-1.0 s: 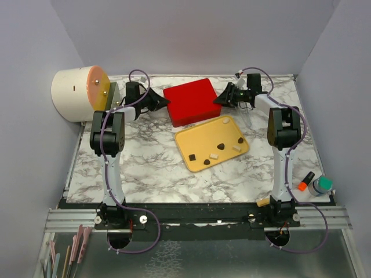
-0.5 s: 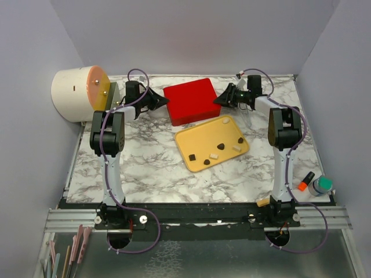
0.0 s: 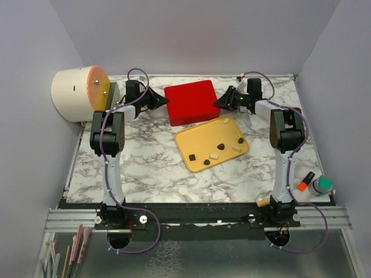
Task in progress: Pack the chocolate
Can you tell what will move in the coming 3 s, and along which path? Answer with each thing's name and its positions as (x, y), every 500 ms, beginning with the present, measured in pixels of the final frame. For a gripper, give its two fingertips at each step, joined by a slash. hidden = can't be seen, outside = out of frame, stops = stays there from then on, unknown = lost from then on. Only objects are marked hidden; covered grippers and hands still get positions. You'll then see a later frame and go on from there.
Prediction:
robot's left gripper: (168, 101)/(168, 101) (166, 103)/(169, 99) (165, 105)/(169, 99) (164, 104)/(168, 99) (162, 104)/(167, 97) (144, 82)/(153, 78) (130, 100)/(141, 98)
robot's right gripper: (213, 106)/(216, 108) (211, 106)/(215, 108) (210, 106)/(214, 108) (210, 100)/(215, 103) (214, 93)/(219, 96) (231, 79)/(243, 77) (244, 93)/(262, 93)

